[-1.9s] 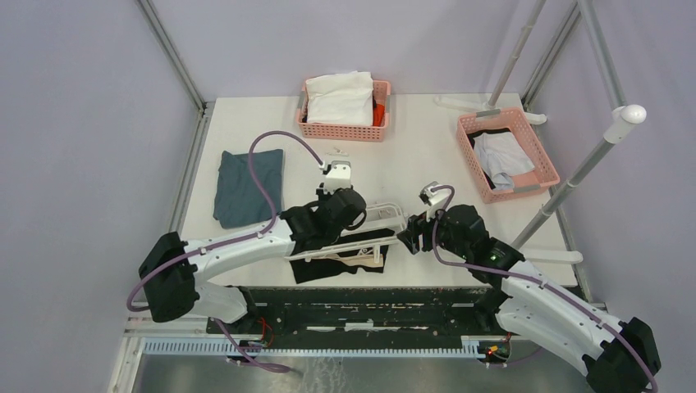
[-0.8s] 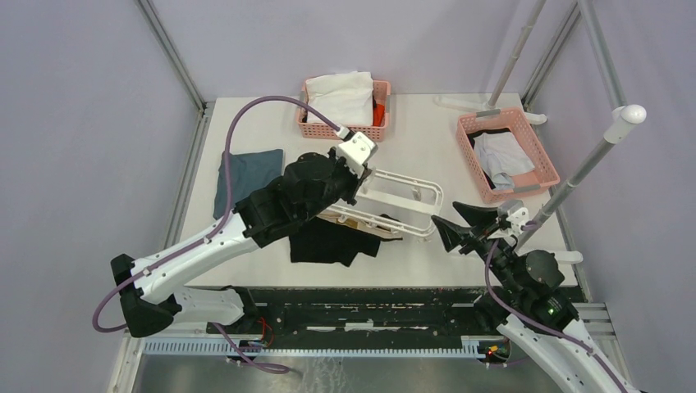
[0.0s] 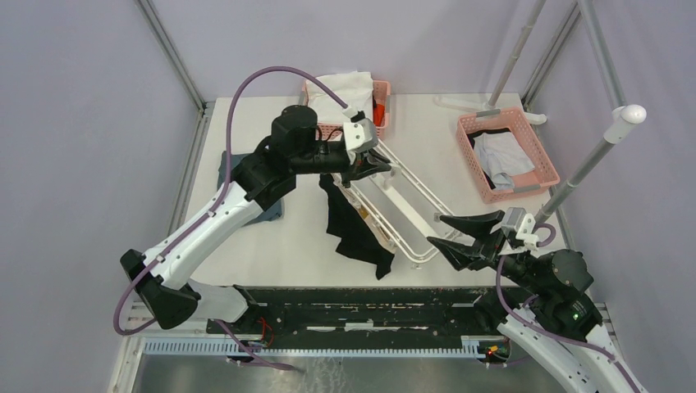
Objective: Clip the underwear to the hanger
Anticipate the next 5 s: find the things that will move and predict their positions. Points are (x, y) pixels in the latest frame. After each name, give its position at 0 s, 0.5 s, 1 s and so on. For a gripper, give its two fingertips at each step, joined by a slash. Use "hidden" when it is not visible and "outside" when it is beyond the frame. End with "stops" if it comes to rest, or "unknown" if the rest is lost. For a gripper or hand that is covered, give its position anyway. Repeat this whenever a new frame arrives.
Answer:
white clip hanger: (398, 202) (398, 201) (399, 203) (395, 202) (379, 188) (364, 184) (349, 180) (344, 183) (342, 195) (347, 202) (351, 205)
black underwear with beige waistband: (357, 225) (359, 230) (358, 231) (358, 231) (354, 224) (350, 223) (347, 223) (345, 223) (344, 230) (345, 236) (346, 239)
robot's left gripper: (391, 166)/(391, 166) (393, 171)/(393, 171) (392, 178)/(392, 178) (384, 178)/(384, 178) (363, 155)/(363, 155) (340, 152)/(340, 152) (337, 150)/(337, 150) (334, 151)/(334, 151) (324, 157)/(324, 157) (342, 179)/(342, 179) (339, 166)/(355, 169)
robot's right gripper: (428, 234)/(438, 215) (428, 240)/(437, 223) (428, 243)/(435, 226) (438, 238)/(449, 220) (441, 231)/(455, 216) (406, 238)/(416, 225) (383, 227)/(394, 217) (369, 227)/(380, 218) (363, 235)/(368, 227) (393, 235)/(408, 228) (399, 239)/(416, 234)

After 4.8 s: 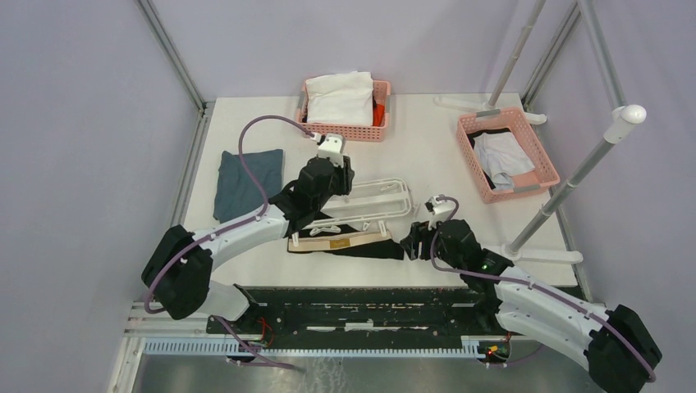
robot's left gripper: (342, 169)/(353, 171) (334, 166)/(351, 170) (336, 199)/(352, 204) (335, 195)/(354, 202) (349, 216)/(366, 225) (353, 228)/(368, 240) (355, 223)/(371, 236) (342, 215)/(360, 225) (340, 216)/(358, 226) (340, 216)/(358, 227) (349, 220)/(367, 231)
robot's right gripper: (401, 241)/(418, 236) (390, 229)/(403, 226) (379, 225)/(391, 223) (376, 223)/(385, 221) (380, 219)/(381, 218) (381, 210)/(381, 210) (387, 215)/(392, 213) (384, 220)/(393, 217) (378, 221)/(389, 218) (380, 219)/(384, 219) (380, 214)/(383, 213)

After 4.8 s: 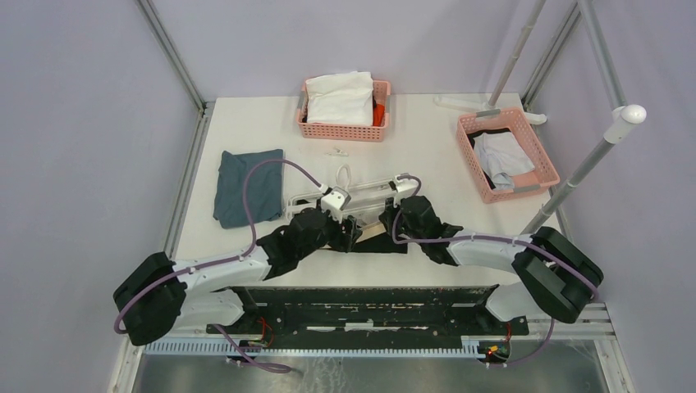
robot's left gripper: (343, 220)/(361, 230) (353, 212)/(370, 225) (349, 204)/(368, 215) (362, 198)/(381, 206) (368, 195)/(385, 202) (377, 201)/(392, 213) (373, 196)/(379, 214) (376, 204)/(378, 222) (377, 205)/(379, 222) (377, 212)/(378, 216) (382, 202)/(382, 206)
robot's right gripper: (381, 215)/(385, 214) (381, 213)/(384, 212) (379, 222)/(391, 217) (405, 225)/(417, 223) (411, 234)/(422, 233) (415, 235)/(428, 233) (414, 240)/(426, 237) (415, 241)/(427, 238) (415, 243)/(427, 240) (414, 243)/(426, 240) (403, 236)/(416, 229)

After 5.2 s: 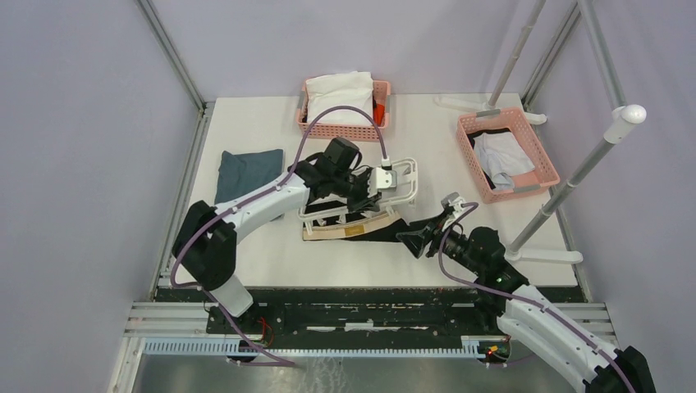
white clip hanger: (358, 191) (357, 191) (356, 190) (356, 189) (355, 189) (355, 189) (355, 189) (355, 189) (348, 204) (341, 224) (343, 234)
black underwear with beige waistband: (353, 226) (355, 225) (357, 226) (358, 227) (358, 227) (358, 227) (359, 228) (360, 229) (361, 237) (362, 247) (361, 252)
robot's left gripper: (379, 205)/(379, 209) (373, 206)/(372, 211) (370, 207)/(370, 212) (368, 204)/(368, 209) (367, 203)/(367, 208) (367, 204)/(367, 209) (367, 204)/(367, 210) (366, 203)/(366, 208) (369, 197)/(370, 202) (358, 200)/(364, 206) (357, 202)/(365, 210)
robot's right gripper: (397, 234)/(408, 224) (385, 234)/(394, 219) (382, 232)/(389, 215) (391, 236)/(400, 220) (374, 238)/(380, 218) (371, 228)/(380, 207) (373, 218)/(384, 198) (368, 216)/(374, 203) (373, 206)/(375, 201) (379, 201)/(382, 198) (383, 220)/(386, 217)

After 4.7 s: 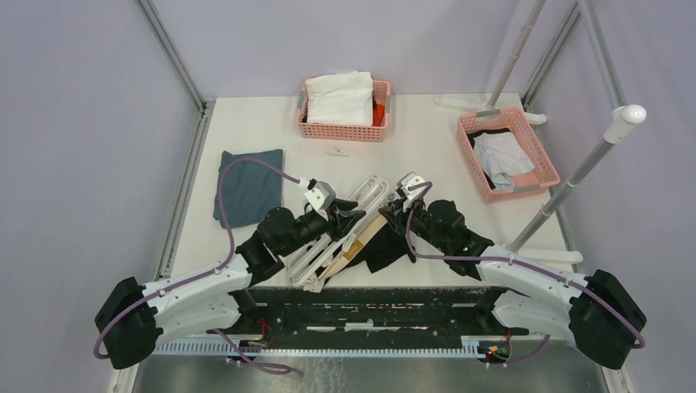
white clip hanger: (339, 230) (346, 236) (352, 242) (353, 236) (353, 228) (361, 205) (365, 192) stops
black underwear with beige waistband: (361, 250) (361, 253) (361, 257) (361, 256) (361, 255) (353, 235) (350, 225) stops
robot's left gripper: (358, 203)/(365, 210) (351, 204)/(360, 211) (326, 184)/(340, 185) (337, 211)/(347, 211) (352, 200)/(352, 200) (364, 164)/(367, 165) (343, 163)/(361, 168) (340, 225)/(356, 231) (369, 230)/(388, 235) (383, 230)/(403, 234) (387, 227)/(402, 230)
robot's right gripper: (380, 208)/(383, 205) (391, 225)/(394, 222) (405, 230)/(409, 229) (405, 231)/(409, 230) (401, 229)/(406, 228) (389, 218)/(393, 218) (388, 214)/(392, 213) (385, 214)/(397, 214) (416, 205)/(428, 206) (420, 211)/(431, 213) (421, 213)/(433, 215)

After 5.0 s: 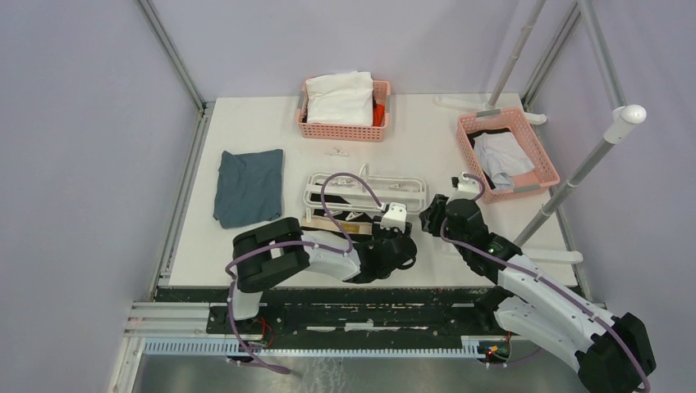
black underwear with beige waistband: (352, 226) (352, 226) (352, 226) (352, 226) (352, 223) (351, 221) (350, 220) (350, 220) (350, 220) (344, 220) (328, 220)
robot's left gripper: (387, 228)/(404, 231) (388, 226)/(388, 226) (383, 232)/(383, 232) (400, 221)/(411, 223) (393, 222)/(406, 224) (388, 219)/(402, 220) (386, 210)/(406, 210) (383, 209)/(401, 209) (381, 213)/(397, 213) (376, 218)/(381, 218) (369, 226)/(374, 228)
robot's right gripper: (421, 213)/(433, 215) (416, 223)/(428, 223) (404, 229)/(414, 228) (424, 224)/(436, 226) (426, 226)/(438, 229) (426, 227)/(438, 229) (427, 229)/(439, 231) (427, 229)/(440, 231) (427, 229)/(440, 231) (423, 230)/(435, 231) (399, 229)/(408, 228)

